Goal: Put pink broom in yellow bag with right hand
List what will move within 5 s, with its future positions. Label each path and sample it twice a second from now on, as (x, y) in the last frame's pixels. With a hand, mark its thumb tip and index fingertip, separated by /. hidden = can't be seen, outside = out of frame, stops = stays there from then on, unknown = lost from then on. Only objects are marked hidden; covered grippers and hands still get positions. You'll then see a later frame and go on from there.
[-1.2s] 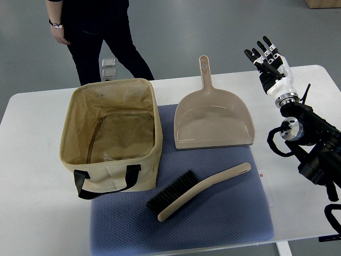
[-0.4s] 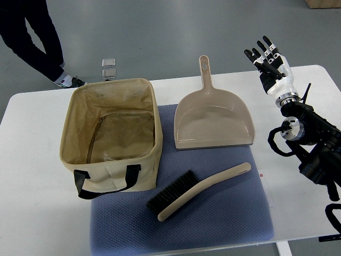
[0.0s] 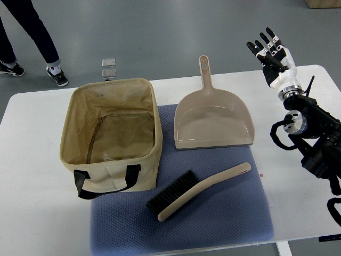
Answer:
pink hand broom with black bristles: (194, 191) (194, 191) (194, 191) (194, 191) (194, 191) (194, 191) (194, 191) (194, 191) (194, 191) (196, 184) (200, 168)
white and black five-fingered robot hand: (258, 56)/(248, 44) (258, 52)/(248, 41) (242, 76)/(238, 52) (239, 124)/(225, 90) (243, 175)/(210, 139) (228, 188)/(198, 155) (225, 188)/(200, 163) (223, 185)/(203, 167) (222, 183)/(206, 172) (224, 174)/(211, 167) (229, 156)/(218, 150)

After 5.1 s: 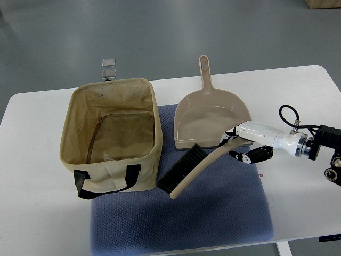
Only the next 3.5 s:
pink hand broom with black bristles: (200, 164) (226, 102) (196, 62) (145, 86) (127, 107) (120, 121) stops
white and black five-fingered robot hand: (230, 153)/(219, 146) (258, 95)/(248, 87) (230, 57)/(221, 47) (179, 75)/(169, 66) (165, 84)/(151, 71) (170, 81)/(155, 60) (207, 56)/(204, 31) (239, 62)/(231, 47)

